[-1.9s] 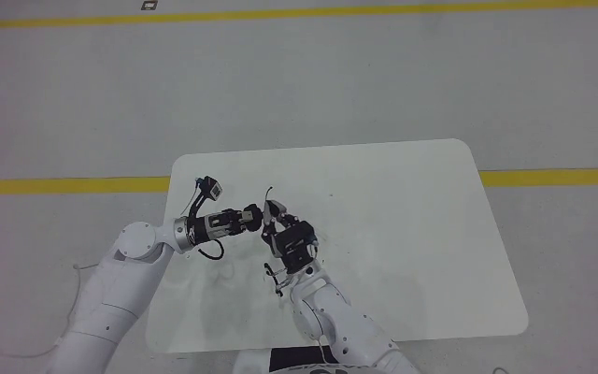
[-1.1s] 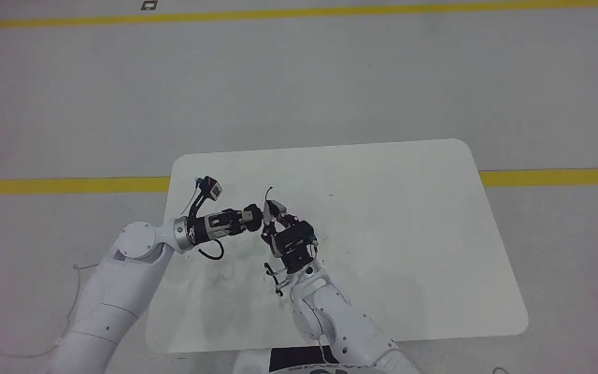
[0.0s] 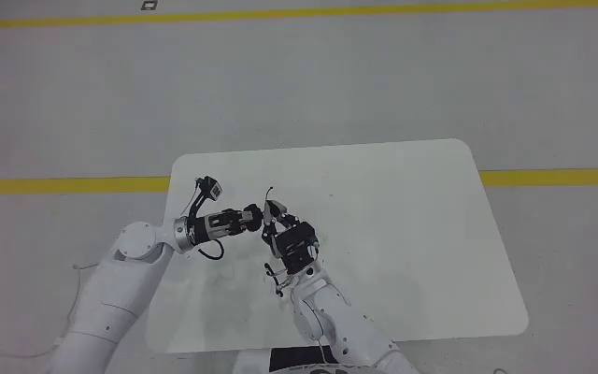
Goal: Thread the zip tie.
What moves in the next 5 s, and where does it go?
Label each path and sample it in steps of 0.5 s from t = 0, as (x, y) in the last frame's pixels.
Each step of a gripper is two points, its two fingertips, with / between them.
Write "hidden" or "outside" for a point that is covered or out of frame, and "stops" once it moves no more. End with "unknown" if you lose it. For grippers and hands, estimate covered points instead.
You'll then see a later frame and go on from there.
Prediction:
black zip tie: (265, 203) (265, 203) (265, 203) (265, 203) (265, 204) (266, 204) (265, 206) (266, 208) (267, 208) (267, 207) (247, 205)
black zip tie: (250, 215) (250, 215) (250, 215) (250, 215) (250, 215) (250, 215) (250, 215) (250, 215) (250, 215) (251, 214) (234, 218)
robot's left gripper: (261, 215)/(261, 215) (261, 215)/(261, 215) (261, 215)/(261, 215) (261, 215)/(261, 215) (261, 215)/(261, 215) (261, 215)/(261, 215) (261, 215)/(261, 215) (261, 215)/(261, 215) (261, 215)/(261, 215) (261, 215)/(261, 215) (240, 219)/(240, 218)
robot's right gripper: (266, 202)/(266, 202) (265, 203)/(266, 202) (266, 202)/(266, 202) (265, 203)/(266, 202) (264, 203)/(265, 203) (266, 204)/(267, 203) (265, 206)/(266, 206) (265, 207)/(266, 207) (255, 221)/(303, 200) (259, 227)/(316, 202) (261, 237)/(318, 207)

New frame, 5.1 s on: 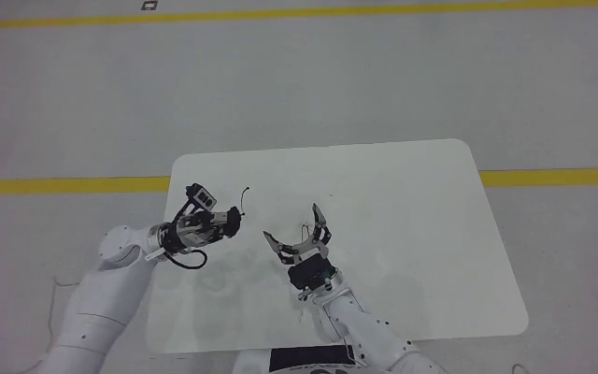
black zip tie: (242, 205) (244, 201) (244, 197) (250, 197) (250, 197) (250, 197) (250, 197) (253, 197) (250, 207) (255, 210) (258, 210)
robot's right gripper: (261, 237)/(317, 204) (260, 239)/(313, 202) (255, 242)/(306, 199) (250, 239)/(296, 196) (253, 227)/(273, 207) (251, 225)/(265, 210) (249, 222)/(260, 210) (255, 216)/(255, 215) (260, 214)/(260, 214) (265, 212)/(266, 212) (270, 211)/(270, 211)

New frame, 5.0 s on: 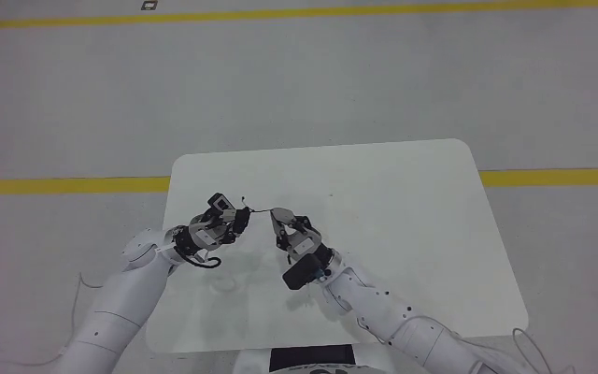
black zip tie: (258, 210) (264, 210) (268, 209) (271, 209) (273, 209) (273, 210) (274, 213) (274, 214) (271, 222) stops
robot's right gripper: (270, 211)/(270, 211) (275, 210)/(275, 210) (279, 209)/(280, 209) (282, 209)/(283, 208) (286, 207)/(287, 207) (292, 205)/(292, 205) (313, 199)/(313, 198) (301, 211)/(341, 187) (343, 200)/(387, 173) stops

